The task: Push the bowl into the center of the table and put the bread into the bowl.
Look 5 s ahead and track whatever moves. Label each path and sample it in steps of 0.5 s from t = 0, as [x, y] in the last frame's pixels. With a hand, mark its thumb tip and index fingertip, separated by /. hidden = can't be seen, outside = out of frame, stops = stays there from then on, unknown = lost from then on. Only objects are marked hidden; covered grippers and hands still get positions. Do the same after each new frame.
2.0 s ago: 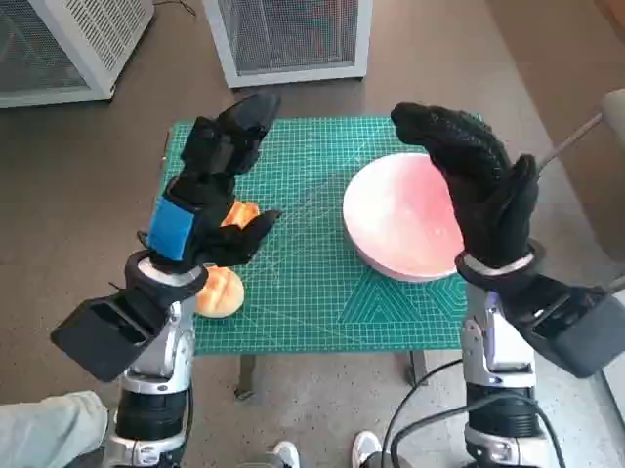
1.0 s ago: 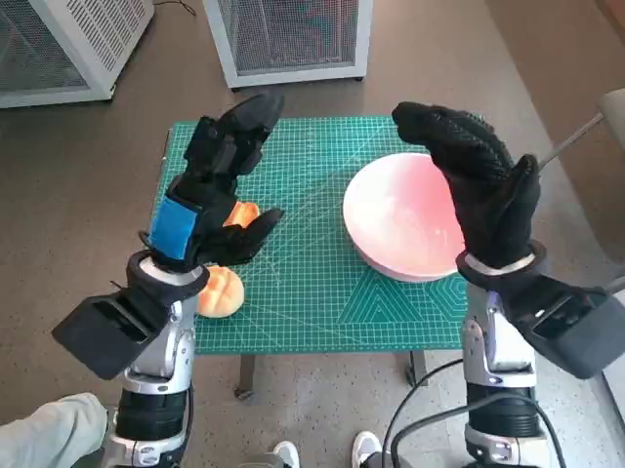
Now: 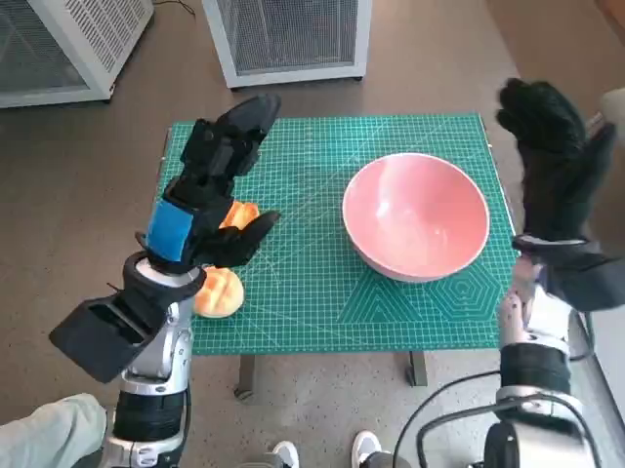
pink bowl: [416, 217] [416, 217] [416, 217] [410, 218] [390, 221] [360, 225] [343, 231] stops
left robot hand: [277, 214]/[276, 98] [277, 216]/[273, 101] [274, 218]/[270, 104] [272, 218]/[269, 105] [268, 221]/[264, 108] [261, 223]/[256, 111] [245, 225]/[236, 115] [245, 225]/[236, 117] [235, 218]/[227, 114] [222, 208]/[207, 98] [217, 212]/[205, 97]
right robot hand: [611, 125]/[514, 84] [614, 129]/[544, 103] [587, 154]/[535, 141] [557, 167]/[510, 160] [525, 166]/[480, 159] [496, 154]/[450, 146] [473, 148]/[426, 143] [470, 141]/[423, 137] [506, 98]/[436, 72] [526, 137]/[407, 89] [531, 177]/[393, 120]

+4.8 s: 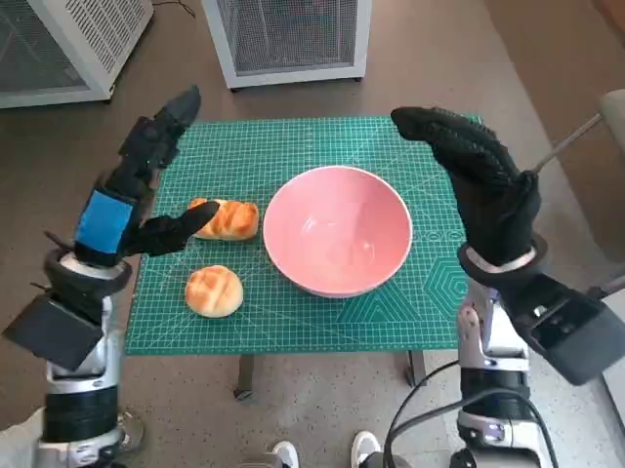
oblong bread loaf: [224, 219] [224, 219] [224, 219] [224, 219] [224, 219] hidden [223, 228] [223, 198] [227, 162] [251, 160] [298, 200]
left robot hand: [216, 205]/[196, 89] [218, 223]/[219, 108] [206, 236]/[229, 153] [213, 238]/[236, 163] [220, 237]/[243, 173] [222, 246]/[248, 193] [224, 245]/[244, 199] [222, 214]/[244, 171] [220, 183]/[249, 135] [237, 185]/[276, 129] [277, 219]/[326, 167]
right robot hand: [530, 173]/[395, 115] [532, 184]/[390, 127] [534, 186]/[390, 130] [534, 188]/[392, 132] [536, 190]/[396, 134] [538, 191]/[400, 135] [541, 191]/[401, 135] [541, 192]/[401, 135] [542, 193]/[401, 136] [544, 195]/[402, 138] [545, 197]/[404, 141]

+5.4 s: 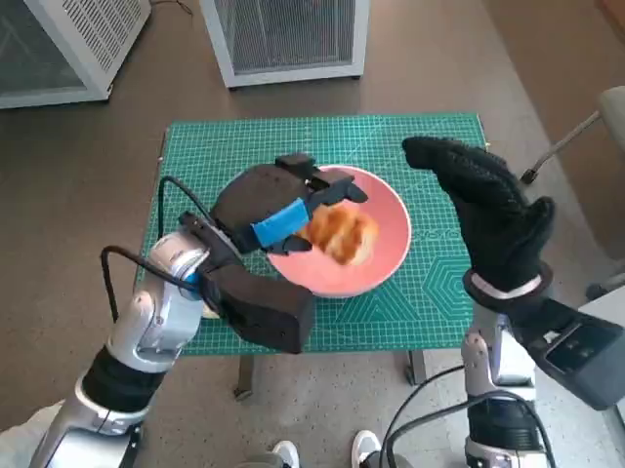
oblong bread loaf: [335, 232] [337, 238] [339, 243] [343, 245] [353, 234] stops
round bread bun: [215, 292] [215, 292] [215, 292] [215, 292] [215, 292] [215, 291] [214, 290] [213, 288] [211, 287] [206, 274] [218, 243]
left robot hand: [310, 247]/[366, 198] [268, 255]/[318, 189] [227, 264]/[271, 180] [193, 276]/[230, 178] [189, 297]/[225, 206] [200, 310]/[237, 231] [206, 310]/[240, 243] [212, 311]/[243, 255] [215, 311]/[242, 267] [207, 299]/[236, 258] [218, 270]/[253, 224]

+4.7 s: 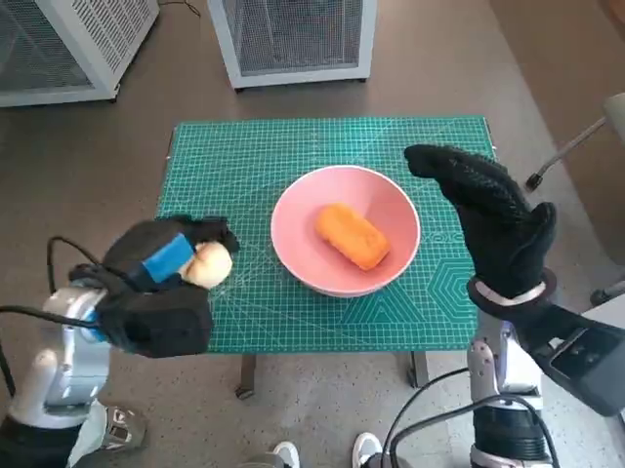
oblong bread loaf: [351, 236] [351, 236] [351, 236] [351, 236] [349, 238] [342, 247] [348, 239] stops
round bread bun: [204, 264] [228, 229] [267, 225] [306, 221] [327, 221] [307, 247] [324, 265] [327, 269] stops
left robot hand: [203, 291]/[236, 248] [228, 256]/[264, 208] [263, 253]/[305, 204] [298, 250]/[346, 200] [324, 248]/[375, 189] [330, 246]/[378, 170] [315, 217]/[347, 115] [314, 196]/[318, 75] [306, 183]/[298, 59] [299, 183]/[292, 55] [294, 184]/[290, 52]
right robot hand: [548, 204]/[408, 152] [545, 201]/[408, 151] [548, 203]/[410, 152] [551, 205]/[413, 153] [552, 206]/[414, 153] [549, 205]/[413, 151] [559, 194]/[417, 140] [579, 170]/[429, 109] [594, 150]/[436, 86] [597, 141]/[436, 77] [597, 135]/[434, 71]

